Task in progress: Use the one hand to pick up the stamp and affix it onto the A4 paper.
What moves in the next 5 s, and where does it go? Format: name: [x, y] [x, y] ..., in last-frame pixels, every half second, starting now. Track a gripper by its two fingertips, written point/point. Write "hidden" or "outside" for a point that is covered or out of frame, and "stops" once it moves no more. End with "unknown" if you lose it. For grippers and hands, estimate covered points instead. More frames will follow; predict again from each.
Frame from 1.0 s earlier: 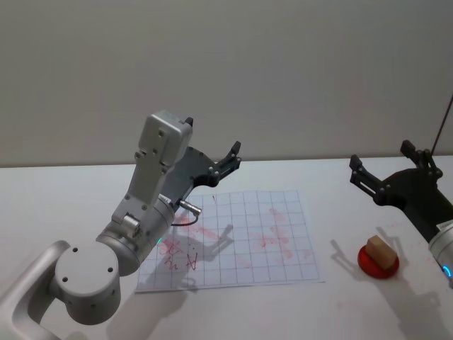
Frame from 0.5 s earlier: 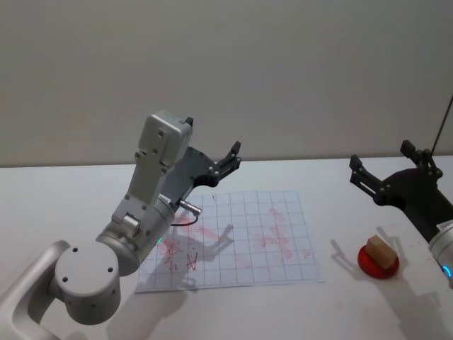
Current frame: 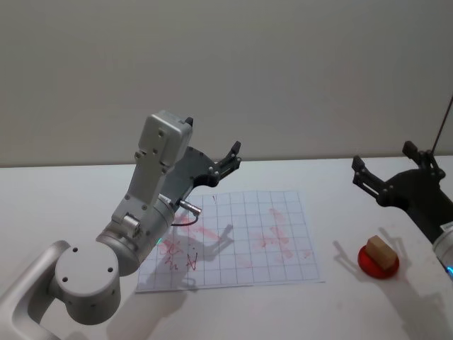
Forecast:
wooden block stamp: [381, 253] [381, 253] [381, 253] [381, 253] [381, 253] [381, 253] [374, 251] [343, 243] [313, 235] [286, 230] [279, 236]
robot's right gripper: [356, 164]/[404, 149] [380, 200]/[427, 187] [392, 248]/[437, 233] [380, 266]/[422, 248] [366, 266]/[405, 247] [367, 261]/[391, 249] [375, 258]/[383, 253] [354, 230]/[363, 225] [305, 214]/[313, 209] [281, 238]/[288, 233] [275, 245]/[282, 240]

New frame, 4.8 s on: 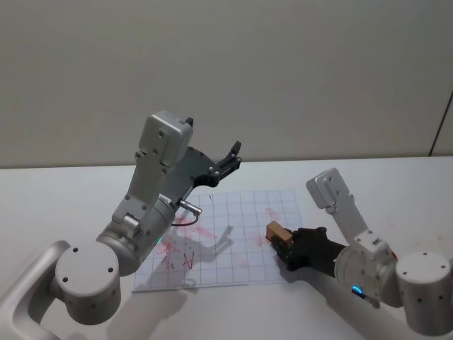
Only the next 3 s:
wooden block stamp: [279, 237] [278, 236] [294, 195] [341, 211] [376, 227] [386, 245] [386, 255]
robot's right gripper: [275, 244]/[283, 239] [275, 243]/[283, 238] [289, 200]/[298, 196] [340, 201]/[349, 198] [374, 237]/[384, 234] [381, 249]/[390, 245] [372, 258]/[391, 250]

